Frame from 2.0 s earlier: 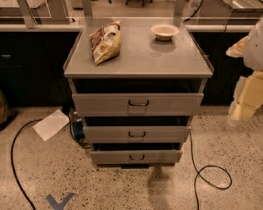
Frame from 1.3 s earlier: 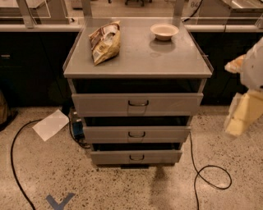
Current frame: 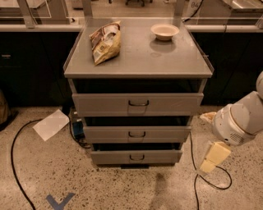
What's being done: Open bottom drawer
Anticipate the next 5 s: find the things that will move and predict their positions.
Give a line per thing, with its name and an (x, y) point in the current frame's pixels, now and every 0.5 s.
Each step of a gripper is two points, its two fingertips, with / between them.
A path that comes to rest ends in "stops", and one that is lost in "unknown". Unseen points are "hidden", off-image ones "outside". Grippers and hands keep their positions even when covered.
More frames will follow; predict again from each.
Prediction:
robot gripper with yellow fingers: (201, 117)/(201, 173) (189, 129)/(187, 183) (177, 143)/(172, 194) (173, 146)/(162, 192) (173, 146)/(159, 190) (171, 147)/(157, 189) (165, 148)/(152, 187) (159, 150)/(147, 185) (157, 151)/(146, 183) (144, 149)/(134, 180) (140, 149)/(130, 179)

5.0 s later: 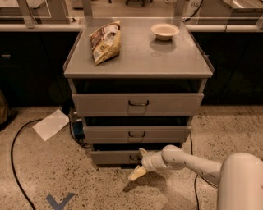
grey drawer with dark handle: (136, 155) (136, 155) (136, 155) (136, 155) (136, 155) (136, 156) (136, 159) (136, 159) (137, 163) (137, 169) (137, 172)
robot gripper with yellow fingers: (140, 149)/(130, 179) (139, 149)/(129, 179) (141, 147)/(130, 175) (143, 145)/(131, 171) (142, 144)/(129, 169) (139, 146)/(128, 171) (136, 151)/(129, 176) (138, 154)/(129, 180) (140, 161)/(132, 190) (139, 168)/(133, 196) (140, 174)/(134, 202)

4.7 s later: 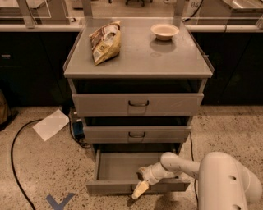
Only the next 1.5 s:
grey drawer with dark handle: (137, 171) (137, 172) (137, 175) (138, 178)
robot gripper with yellow fingers: (139, 171)/(134, 198) (140, 175)/(134, 204) (143, 182)/(136, 208) (145, 187)/(139, 208)

